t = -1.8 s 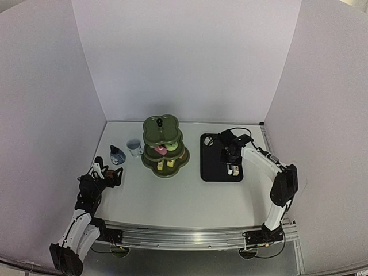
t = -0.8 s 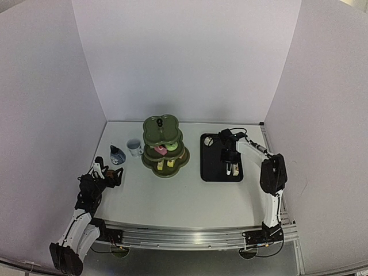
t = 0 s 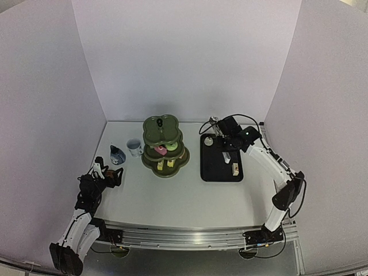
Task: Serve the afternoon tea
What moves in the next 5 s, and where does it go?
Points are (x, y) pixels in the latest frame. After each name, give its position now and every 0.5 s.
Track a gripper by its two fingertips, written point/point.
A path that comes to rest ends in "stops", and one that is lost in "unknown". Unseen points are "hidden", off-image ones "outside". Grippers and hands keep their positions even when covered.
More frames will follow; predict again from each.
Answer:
metal tongs: (221, 141) (198, 141) (186, 138) (183, 138) (185, 140) (190, 141) (209, 146) (220, 151) (217, 156) stops
chocolate cake slice: (215, 122) (187, 120) (172, 117) (168, 119) (167, 122) stops
right gripper: (221, 150)/(227, 148) (201, 152)/(207, 149) (192, 150)/(197, 147) (189, 149)/(195, 147) (190, 150)/(197, 147) (194, 151)/(202, 147) (211, 155)/(218, 152) (220, 158)/(228, 157) (217, 162)/(225, 160) (216, 161)/(223, 160) (215, 160)/(220, 159)

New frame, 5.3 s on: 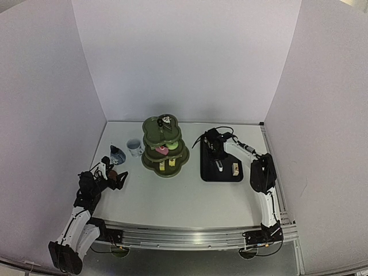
metal tongs: (213, 155) (198, 154) (184, 153) (169, 151) (160, 146) (160, 143) (161, 143) (162, 144) (162, 145) (165, 148) (174, 158)
round white cake with cherry: (209, 141) (188, 137) (167, 133) (149, 129) (144, 124) (147, 121) (149, 121) (150, 122) stops
right gripper: (214, 160)/(219, 159) (203, 162)/(208, 160) (192, 164)/(198, 161) (178, 164)/(184, 160) (166, 160)/(172, 157) (164, 156)/(170, 154) (165, 156)/(170, 153) (165, 157)/(171, 154) (165, 158)/(172, 154) (169, 161)/(177, 157) (181, 170)/(188, 166)

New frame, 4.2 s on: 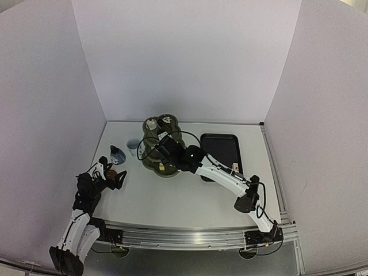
metal tongs: (163, 145) (168, 152) (186, 161) (226, 163) (233, 171) (239, 179) (239, 178) (231, 160) (202, 147) (173, 152) (171, 149)
rectangular cream cake: (235, 169) (235, 169) hidden hidden hidden (235, 169) (234, 168) (223, 145) (182, 124) (149, 136) (152, 131)
right gripper: (165, 158)/(173, 154) (173, 165)/(181, 161) (192, 173)/(200, 169) (226, 175)/(234, 173) (232, 179)/(240, 178) (238, 184)/(246, 183) (239, 183)/(245, 182) (233, 170)/(239, 168) (212, 163)/(218, 159) (183, 164)/(189, 159) (181, 160)/(186, 156)

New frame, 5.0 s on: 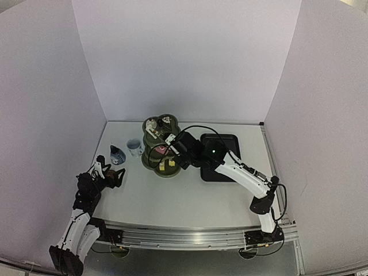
metal tongs: (171, 148) (174, 148) (174, 149) (175, 149) (179, 138) (201, 143) (228, 158) (226, 167) (226, 172) stops
rectangular cream cake: (152, 131) (158, 131) (159, 134) stops
left gripper: (110, 165)/(125, 169) (110, 165)/(125, 169) (110, 165)/(125, 169) (110, 165)/(125, 169) (110, 165)/(125, 169) (111, 166)/(125, 170) (112, 167)/(126, 171) (111, 168)/(126, 172) (111, 167)/(126, 172) (112, 167)/(125, 173) (112, 172)/(122, 177)
right gripper: (181, 160)/(186, 155) (182, 159)/(187, 154) (182, 160)/(187, 155) (182, 159)/(188, 153) (188, 153)/(195, 147) (206, 155)/(213, 151) (226, 163)/(233, 162) (223, 171)/(231, 171) (222, 175)/(232, 175) (219, 169)/(230, 171) (217, 159)/(225, 163)

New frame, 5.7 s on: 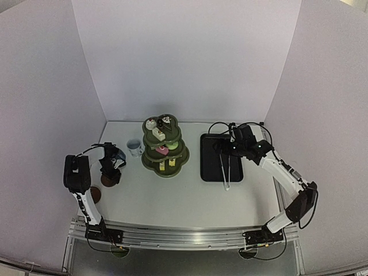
brown wooden saucer: (109, 178) (135, 188) (161, 197) (186, 200) stops
brown wooden saucer: (92, 195) (92, 195) (92, 195) (92, 195) (92, 195) (92, 195) (92, 195) (93, 195) (96, 195) (120, 200) (142, 200)
left gripper: (113, 179)/(117, 182) (138, 191)/(140, 195) (162, 203)/(163, 207) (186, 207)/(187, 210) (185, 202)/(188, 207) (152, 187)/(152, 196) (112, 189)/(113, 196) (100, 196)/(103, 201) (103, 198)/(106, 201) (125, 206)/(126, 209) (147, 207)/(147, 211)
right gripper: (214, 144)/(217, 152) (216, 147)/(219, 156) (218, 150)/(220, 159) (220, 152)/(222, 161) (220, 152)/(222, 161) (219, 152)/(222, 161) (215, 151)/(217, 160) (213, 151)/(214, 159) (214, 152)/(215, 160) (219, 153)/(220, 161) (222, 154)/(224, 163)

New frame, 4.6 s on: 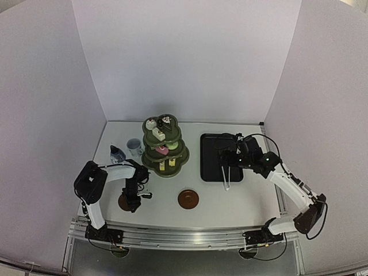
brown wooden saucer: (128, 202) (147, 199) (158, 194) (159, 193) (159, 194) (159, 194) (159, 195) stops
left gripper: (133, 209)/(133, 212) (152, 207)/(152, 210) (161, 201)/(162, 205) (161, 201)/(162, 205) (160, 202)/(162, 206) (159, 204)/(161, 207) (158, 205)/(159, 208) (157, 205)/(159, 210) (155, 191)/(158, 197) (133, 167)/(132, 172) (118, 150)/(114, 156)

